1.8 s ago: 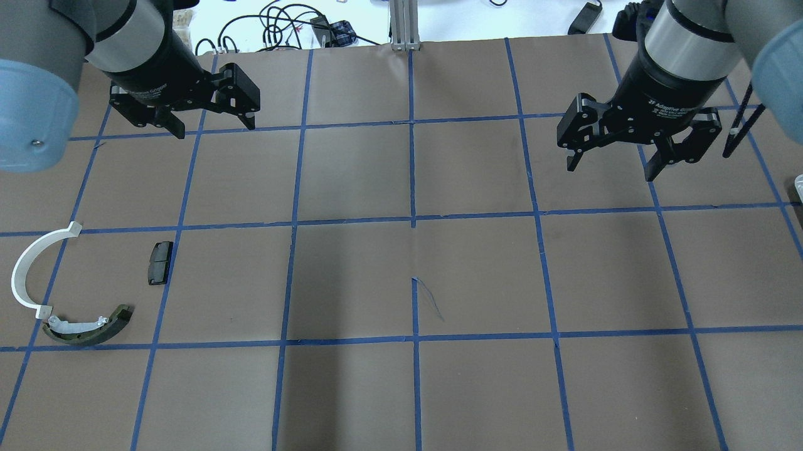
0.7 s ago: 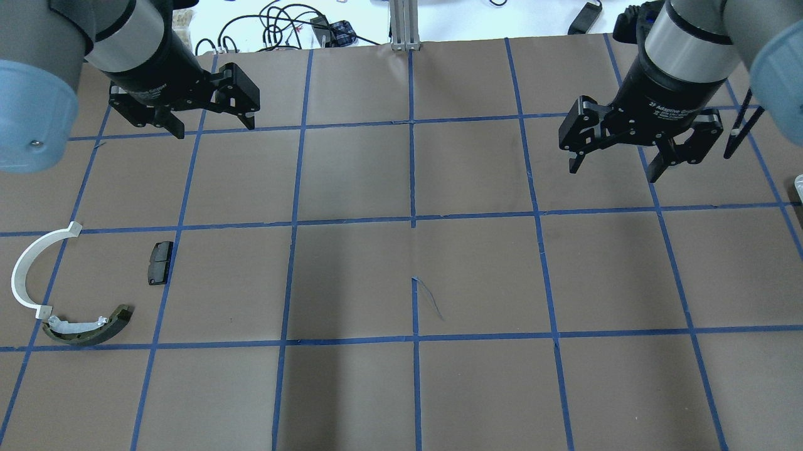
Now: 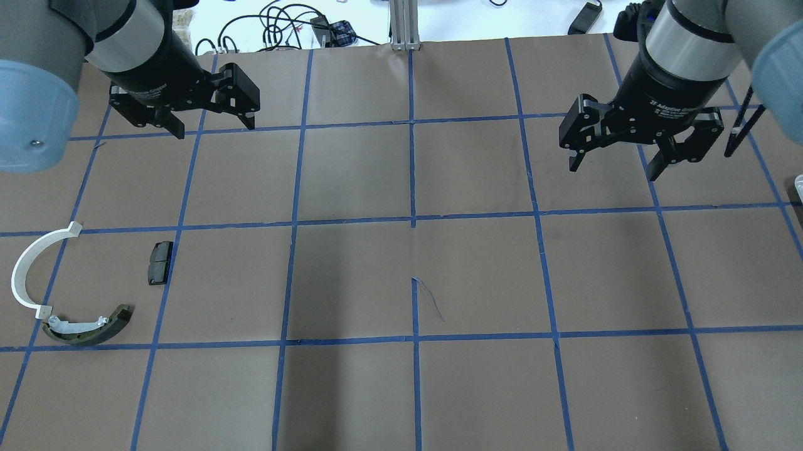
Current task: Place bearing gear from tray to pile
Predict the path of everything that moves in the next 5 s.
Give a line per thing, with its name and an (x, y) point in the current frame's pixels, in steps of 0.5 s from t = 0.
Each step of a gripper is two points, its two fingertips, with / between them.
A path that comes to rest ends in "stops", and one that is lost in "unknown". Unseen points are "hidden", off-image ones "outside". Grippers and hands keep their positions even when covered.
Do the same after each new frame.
robot's right gripper: (575, 166)/(647, 175) (600, 159)/(672, 172) (713, 152)/(788, 168) outside outside outside outside outside outside outside outside

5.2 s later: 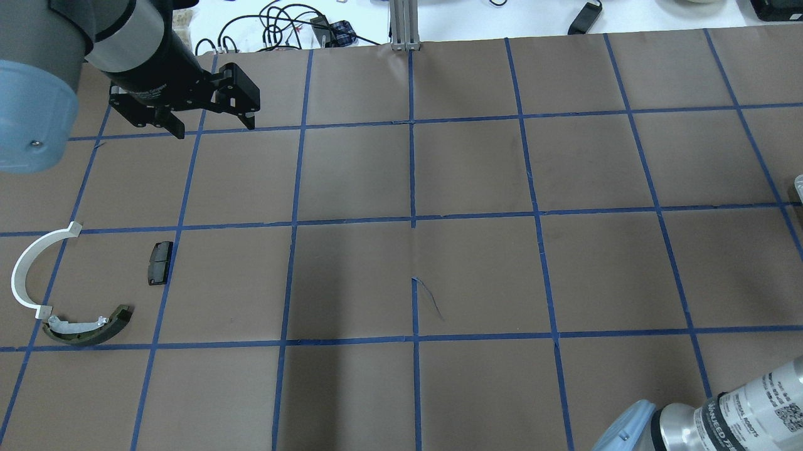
small black bearing gear: hidden hidden (690, 150) (516, 162) (460, 198) (409, 233) (389, 246) stops
robot's left gripper: (186, 132)/(250, 124) (186, 132)/(250, 124) (186, 132)/(250, 124) (185, 132)/(250, 124) (185, 133)/(250, 124) (186, 133)/(250, 124) (191, 135)/(254, 126) (214, 170)/(271, 161) (268, 210)/(315, 204) (346, 232)/(390, 223) (369, 245)/(412, 237)
robot's right gripper: outside outside (683, 143)/(698, 146) (514, 157)/(526, 161) (415, 195)/(426, 199) (396, 232)/(407, 235) (385, 230)/(409, 237) (435, 175)/(480, 190) (591, 142)/(646, 155) (757, 163)/outside outside

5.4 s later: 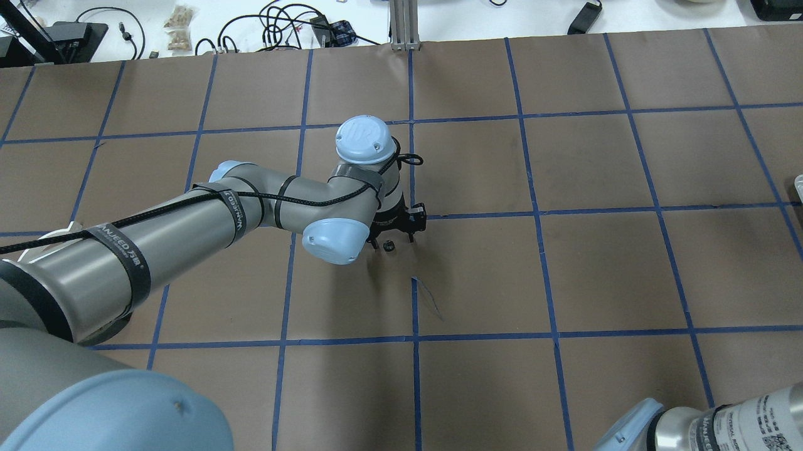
small black bearing gear: (389, 246) (389, 246) (387, 242) (344, 204) (260, 185) (172, 198) (119, 214) (112, 231) (116, 243) (119, 252) (119, 252)
small black bearing gear: hidden hidden hidden hidden hidden hidden hidden hidden hidden (511, 183) (431, 225)
robot's left gripper: (373, 244)/(412, 236) (386, 249)/(399, 246) (382, 244)/(395, 242) (338, 202)/(352, 199) (256, 185)/(270, 184) (165, 194)/(178, 194) (113, 223)/(125, 224) (105, 231)/(127, 233) (86, 220)/(128, 224) (101, 189)/(147, 190) (141, 144)/(197, 138)
robot's right gripper: outside outside outside outside outside outside outside outside (667, 158)/(681, 161) (501, 179)/(514, 183) (418, 227)/(429, 232)

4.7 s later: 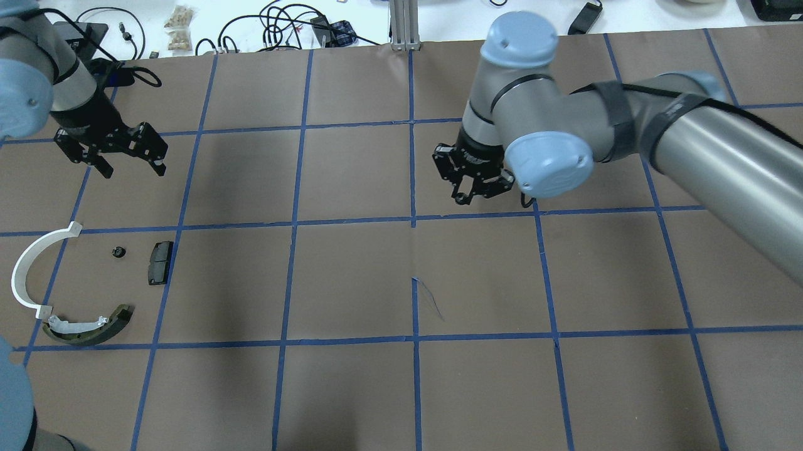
small black bearing gear: (462, 199) (413, 240) (396, 258) (390, 262) stops
robot's left gripper: (112, 174)/(161, 172) (166, 131)/(225, 125) (185, 124)/(250, 122) (186, 133)/(250, 132) (202, 149)/(263, 144) (255, 183)/(307, 177) (331, 224)/(378, 217) (362, 253)/(406, 247) (365, 263)/(409, 260) (366, 265)/(410, 262) (376, 262)/(403, 260)
robot's right gripper: (458, 195)/(470, 200) (406, 239)/(417, 243) (391, 251)/(406, 258) (392, 227)/(432, 244) (479, 181)/(529, 194) (558, 177)/(621, 185) (572, 166)/(640, 172) (574, 168)/(643, 173) (581, 183)/(651, 187) stops

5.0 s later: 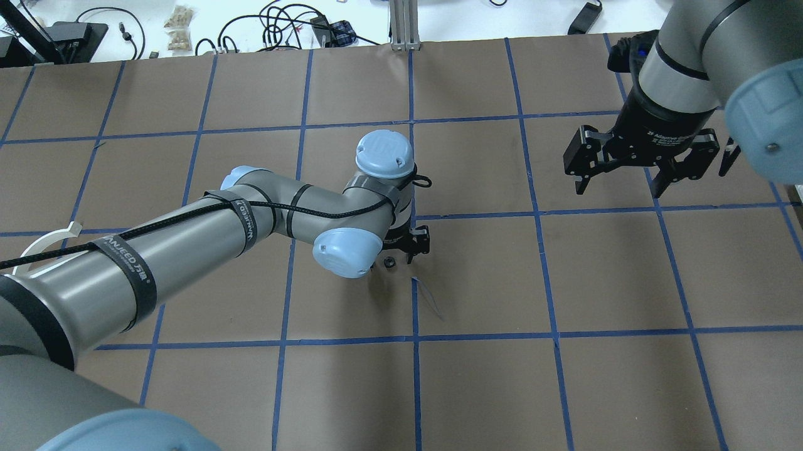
small black bearing gear: (390, 262) (386, 252) (329, 206) (248, 203) (162, 212) (104, 238) (99, 243) (103, 252) stops
robot's left gripper: (375, 262)/(405, 259) (380, 256)/(394, 254) (332, 205)/(347, 202) (220, 197)/(236, 195) (131, 220)/(146, 220) (97, 240)/(112, 241) (95, 244)/(109, 245) (77, 234)/(117, 237) (80, 199)/(130, 201) (140, 140)/(202, 135) (175, 132)/(240, 134)
robot's right gripper: (582, 189)/(652, 193) (581, 188)/(651, 192) (582, 185)/(652, 189) (584, 183)/(655, 188) (583, 178)/(652, 180) stops

